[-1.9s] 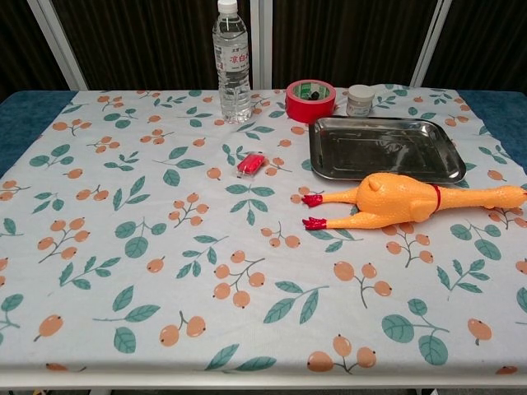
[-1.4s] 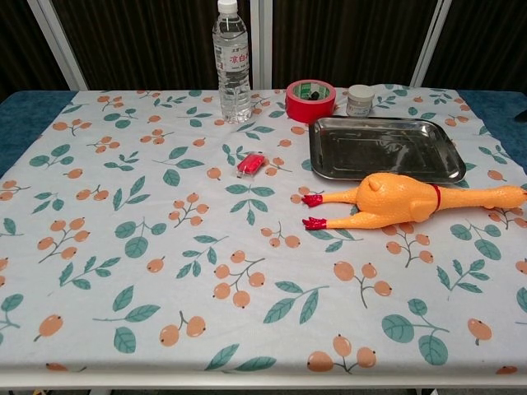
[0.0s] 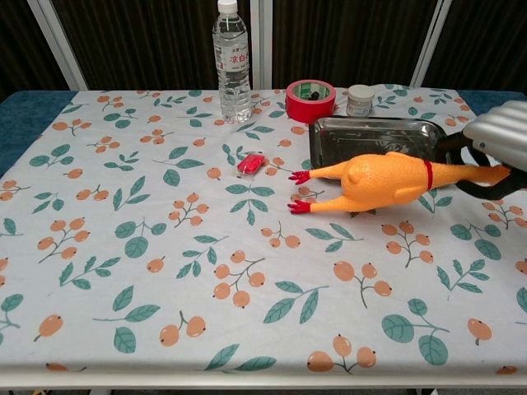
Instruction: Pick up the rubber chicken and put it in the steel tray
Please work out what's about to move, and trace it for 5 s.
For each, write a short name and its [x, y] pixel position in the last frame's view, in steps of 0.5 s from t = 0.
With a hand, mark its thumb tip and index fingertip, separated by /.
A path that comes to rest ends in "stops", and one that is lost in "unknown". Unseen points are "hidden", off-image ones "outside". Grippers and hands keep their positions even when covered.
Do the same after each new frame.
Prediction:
orange rubber chicken: [400, 179] [342, 101] [238, 70] [190, 46] [163, 27] [156, 28] [158, 27] [167, 26] [171, 39] [161, 42] [160, 43]
left robot hand: outside outside [31, 63]/[66, 51] [63, 62]/[89, 38] [96, 61]/[111, 27] [104, 61]/[109, 36] [109, 50]/[111, 38] [107, 20]/[114, 52] [101, 63]/[134, 24] [116, 71]/[131, 33] [122, 67]/[127, 36]
right robot hand: [458, 184]/[445, 161] [407, 90]/[394, 67] [308, 39]/[296, 16] [254, 16]/[245, 4] [223, 0]/[213, 0] [224, 2]/[210, 0] [226, 8]/[213, 0] [238, 7]/[224, 0] [232, 9]/[220, 0] [220, 11]/[210, 0] [219, 13]/[209, 0]

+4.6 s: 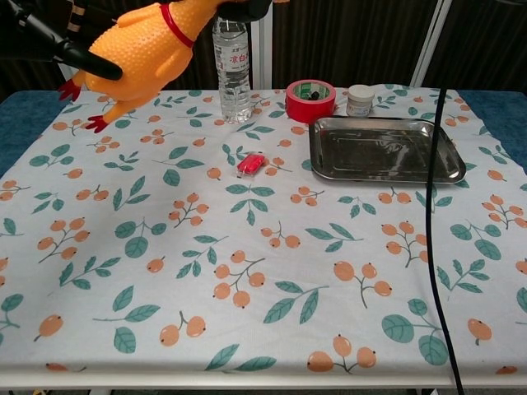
orange rubber chicken: [160, 43] [160, 43] [170, 40] [175, 38] [166, 41] [163, 42] [183, 41] [284, 43] [388, 60] [425, 93] [424, 119]
left robot hand: [119, 73]/[130, 35] [123, 66]/[126, 36] [104, 59]/[124, 25] [93, 57]/[127, 17] [115, 65]/[134, 27] [126, 61]/[130, 31] [118, 65]/[136, 26] [73, 70]/[90, 23] [41, 84]/[62, 22] [36, 95]/[61, 27] [34, 98]/[57, 32]
right robot hand: [218, 12]/[208, 0] [219, 14]/[209, 0] [230, 11]/[220, 0] [236, 8]/[225, 0] [223, 12]/[214, 0] [221, 19]/[214, 0] [242, 19]/[234, 0] [335, 26]/[330, 4] [433, 57]/[427, 32] [464, 102]/[458, 77] [461, 131]/[454, 106]

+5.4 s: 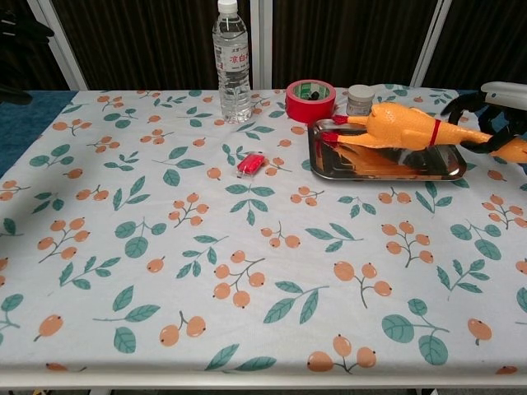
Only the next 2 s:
orange rubber chicken: [425, 132] [417, 133] [407, 139] stops
left robot hand: [30, 99]/[53, 34] [24, 94]/[45, 28] [22, 94]/[42, 29] outside outside
right robot hand: [461, 144]/[452, 120] [454, 145]/[444, 120] [457, 152]/[425, 78] [489, 114]/[465, 31] outside

